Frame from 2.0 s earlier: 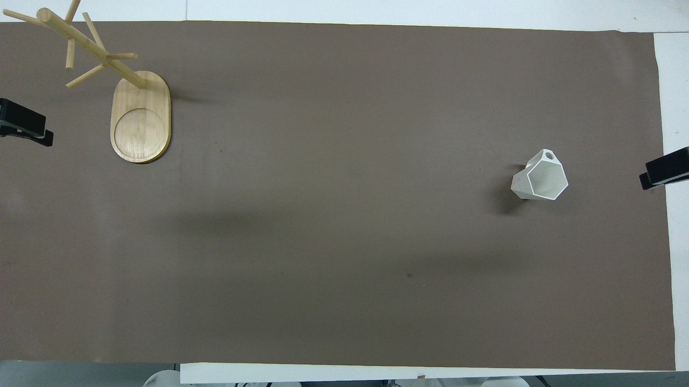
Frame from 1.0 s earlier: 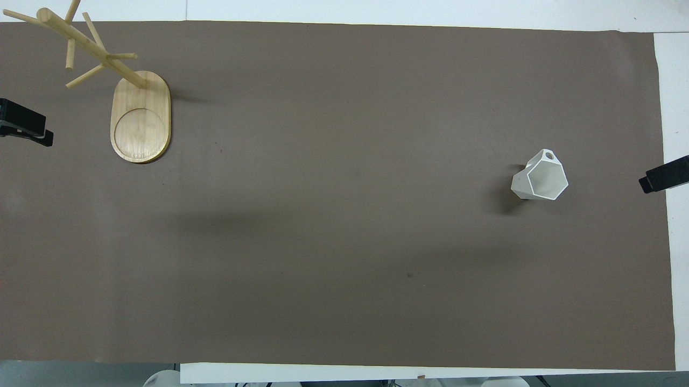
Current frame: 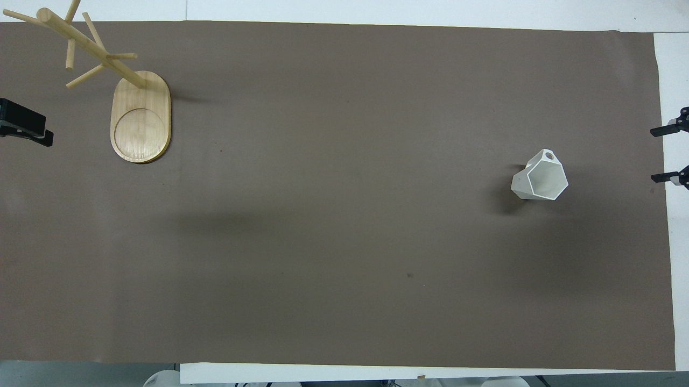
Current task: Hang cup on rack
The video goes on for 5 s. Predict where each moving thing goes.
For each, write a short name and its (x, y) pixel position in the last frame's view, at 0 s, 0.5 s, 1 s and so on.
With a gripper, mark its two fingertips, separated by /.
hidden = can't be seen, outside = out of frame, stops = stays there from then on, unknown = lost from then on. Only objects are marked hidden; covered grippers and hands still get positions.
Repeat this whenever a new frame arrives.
white faceted cup: (540, 177) (540, 177) (540, 177) (540, 177) (540, 177) (540, 177) (540, 177) (540, 177) (538, 176) (491, 150) (406, 129)
robot's left gripper: (47, 140)/outside (47, 140)/outside (47, 140)/outside (47, 140)/outside (47, 140)/outside (47, 140)/outside (47, 140)/outside (47, 140)/outside (47, 140)/outside (47, 140)/outside (80, 135)/(21, 140)
robot's right gripper: (654, 134)/(654, 176) (598, 153)/(600, 193) (567, 161)/(569, 199) (558, 166)/(561, 204) (549, 169)/(552, 206) (543, 164)/(545, 202) (537, 163)/(538, 201) (528, 163)/(529, 200) (524, 167)/(525, 198) (477, 140)/(480, 175) (386, 119)/(387, 155)

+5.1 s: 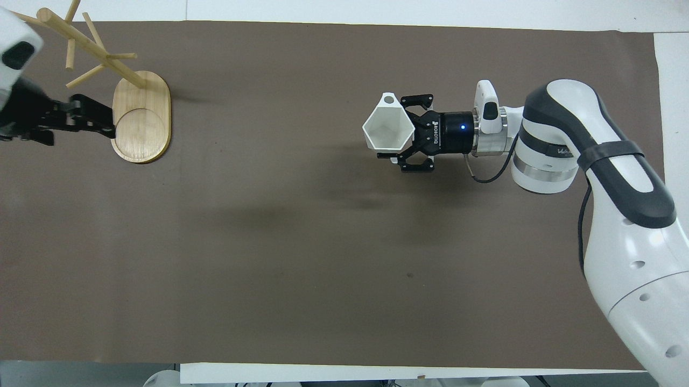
white faceted cup: (389, 126) (322, 132) (301, 134) (298, 139) (298, 140) (296, 141) (282, 121) (259, 90) (230, 91) (181, 78) (168, 73)
robot's left gripper: (111, 132)/(53, 139) (235, 138)/(183, 154) (279, 137)/(231, 156) (281, 132)/(242, 149) (275, 141)/(266, 144) (274, 142)/(271, 143) (266, 138)/(264, 139) (233, 94)/(231, 96) (209, 108)/(208, 110) (162, 96)/(162, 97) (150, 90)/(150, 92)
robot's right gripper: (373, 117)/(374, 153) (318, 123)/(314, 159) (295, 125)/(286, 161) (296, 130)/(286, 165) (295, 131)/(285, 167) (295, 131)/(285, 167) (315, 119)/(301, 162) (433, 108)/(429, 153) (532, 124)/(534, 167) (596, 134)/(582, 172) (679, 148)/(637, 173)

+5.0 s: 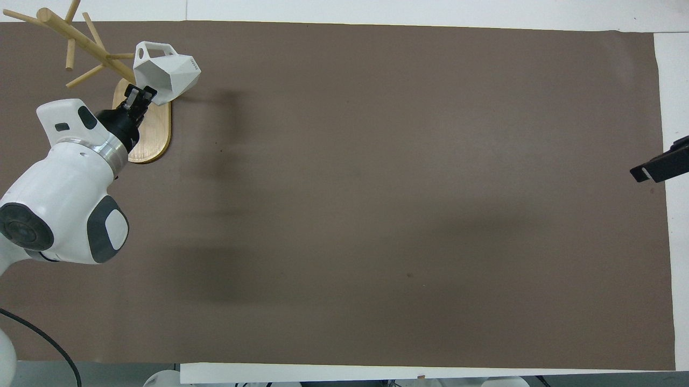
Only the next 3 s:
white faceted cup: (167, 73) (158, 70) (147, 73) (140, 72) (138, 71) stops
robot's left gripper: (151, 90)/(150, 92) (141, 86)/(141, 88) (132, 90)/(131, 91) (125, 91)/(123, 98) (124, 97)/(118, 118) (112, 138)/(76, 169) (84, 164)/(26, 171)
robot's right gripper: (683, 150)/(640, 175) outside/(658, 183) outside/(646, 189) outside/(650, 187) stops

